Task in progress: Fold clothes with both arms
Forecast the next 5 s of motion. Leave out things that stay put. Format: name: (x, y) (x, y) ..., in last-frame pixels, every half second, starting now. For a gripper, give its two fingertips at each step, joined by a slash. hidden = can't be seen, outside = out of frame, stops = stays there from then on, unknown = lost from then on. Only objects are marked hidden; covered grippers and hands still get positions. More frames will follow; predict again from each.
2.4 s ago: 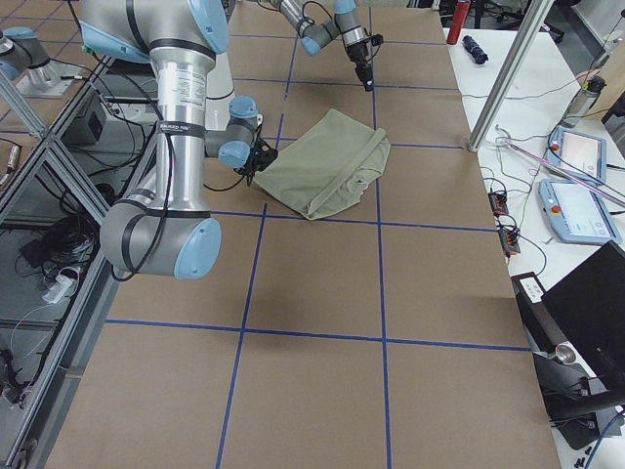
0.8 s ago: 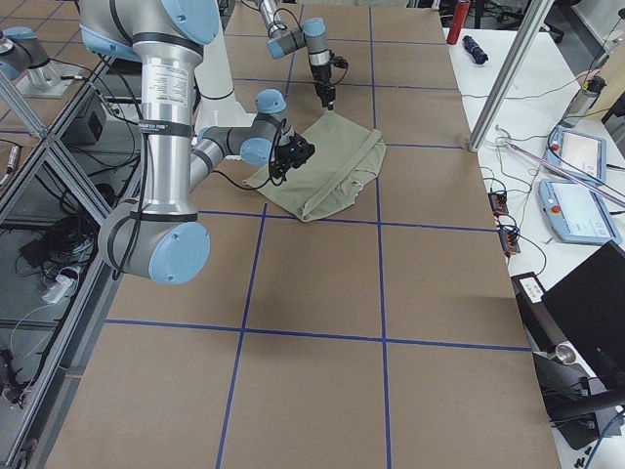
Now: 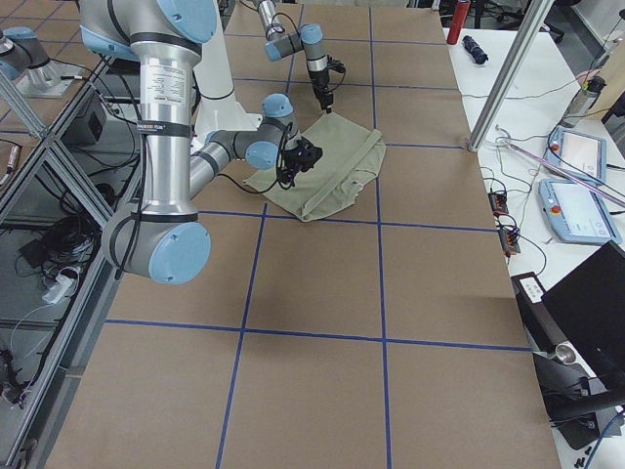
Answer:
olive green shirt: (321, 165) (325, 163) (328, 160) (337, 155) (351, 146) (364, 138) (372, 133) stops
robot's left gripper: (325, 111)/(330, 114) (328, 112)/(331, 115) (333, 111)/(334, 111) (372, 88)/(372, 89) (419, 95)/(420, 95) (431, 99)/(431, 99) (434, 102)/(434, 102) (422, 95)/(424, 96) (415, 91)/(417, 93) stops
robot's right gripper: (311, 168)/(294, 185) (310, 169)/(293, 186) (310, 169)/(293, 186) (310, 166)/(293, 183) (316, 160)/(299, 177) (323, 150)/(307, 168) (331, 142)/(316, 159) (330, 134)/(321, 152) (323, 134)/(324, 150) (318, 135)/(324, 148) (315, 143)/(322, 154)

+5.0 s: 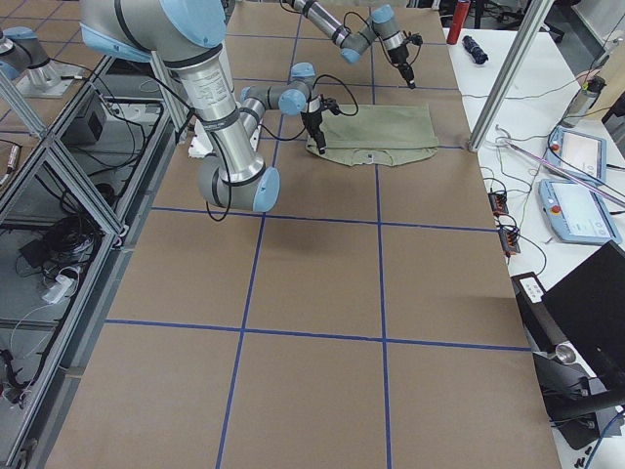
robot's left gripper: (412, 88)/(414, 90) (411, 88)/(413, 89) (411, 87)/(412, 88) (406, 87)/(407, 88) (405, 87)/(407, 88) (405, 86)/(407, 87) (404, 85)/(406, 86) stops
robot's right gripper: (315, 143)/(322, 154) (315, 161)/(325, 172) (317, 153)/(326, 163) (330, 137)/(338, 148) (332, 145)/(340, 156) (331, 163)/(341, 174) (338, 154)/(347, 165) (365, 144)/(373, 154) (376, 144)/(384, 153) (393, 165)/(402, 175) (395, 157)/(404, 170)

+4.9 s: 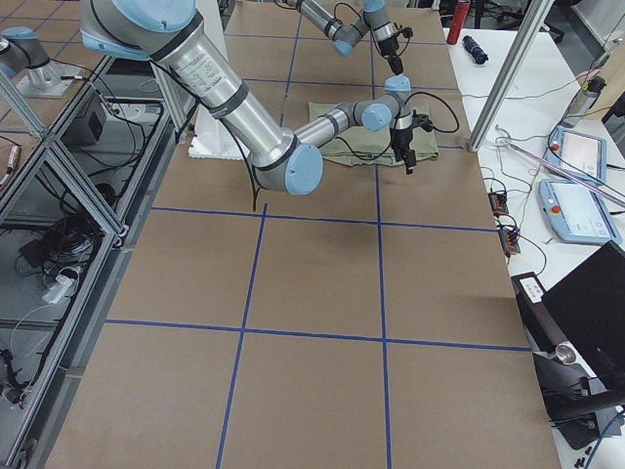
olive green shirt: (372, 133) (372, 133) (372, 133) (372, 133) (372, 133) (371, 133) (368, 135) (357, 138) (349, 140) stops
robot's left gripper: (401, 83)/(403, 84) (395, 79)/(397, 79) (391, 76)/(393, 76) (390, 77)/(392, 77) (390, 77)/(392, 77) (390, 77)/(392, 77) (389, 77)/(391, 77) (371, 85)/(373, 84) (330, 89)/(333, 88) (305, 100)/(309, 100) (295, 107)/(301, 108)
robot's right gripper: (398, 163)/(408, 174) (369, 144)/(371, 159) (336, 134)/(326, 149) (323, 139)/(310, 152) (319, 141)/(307, 154) (315, 146)/(311, 150) (313, 146)/(312, 147) (294, 147)/(293, 148) (286, 148)/(285, 149) stops

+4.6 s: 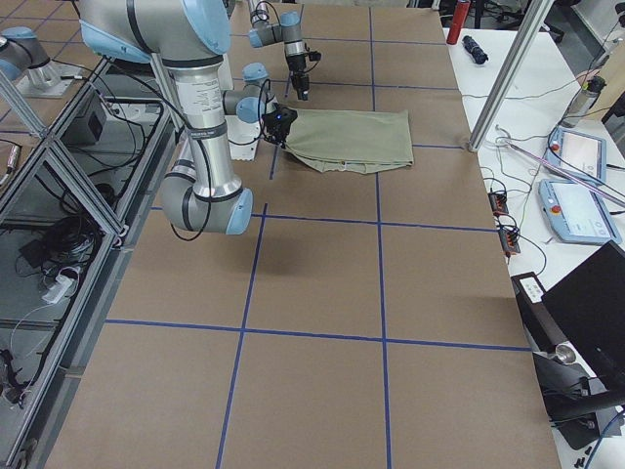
olive green shirt: (348, 140) (348, 140) (348, 140) (348, 140) (347, 140) (346, 138) (348, 139) (355, 141) (361, 140) (366, 140) (369, 140)
robot's left gripper: (302, 101)/(307, 102) (294, 108)/(299, 109) (289, 110)/(294, 112) (289, 111)/(293, 112) (290, 111)/(291, 111) (284, 98)/(285, 98) (293, 88)/(293, 88) (326, 90)/(326, 90) (360, 93)/(361, 93) (381, 97)/(381, 97) (388, 102)/(388, 103)
robot's right gripper: (285, 147)/(285, 148) (286, 146)/(285, 147) (285, 146)/(284, 147) (285, 146)/(284, 147) (285, 145)/(285, 146) (283, 139)/(282, 140) (303, 130)/(302, 132) (340, 134)/(339, 135) (370, 142)/(369, 143) (382, 148)/(381, 149) (387, 153)/(385, 155)

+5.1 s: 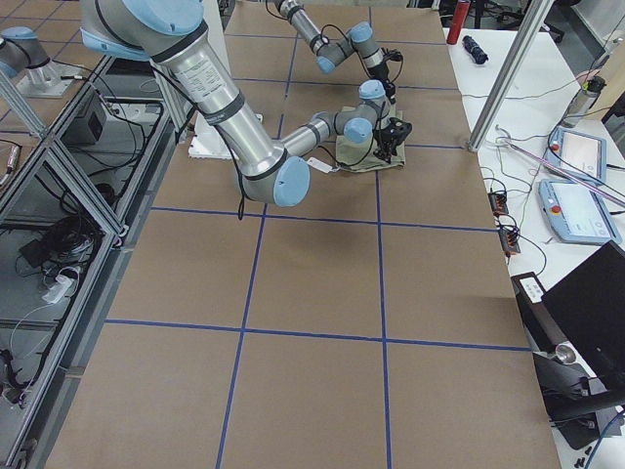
robot's left gripper: (394, 104)/(394, 104) (411, 91)/(413, 92) (411, 77)/(417, 80) (408, 44)/(408, 51) (406, 2)/(402, 12) outside outside outside outside stops
robot's right gripper: (394, 156)/(389, 162) (423, 155)/(414, 173) (427, 162)/(420, 182) (432, 200)/(430, 224) (411, 246)/(417, 273) (388, 275)/(393, 306) (373, 275)/(377, 307) (364, 275)/(367, 307) (362, 278)/(365, 311) stops

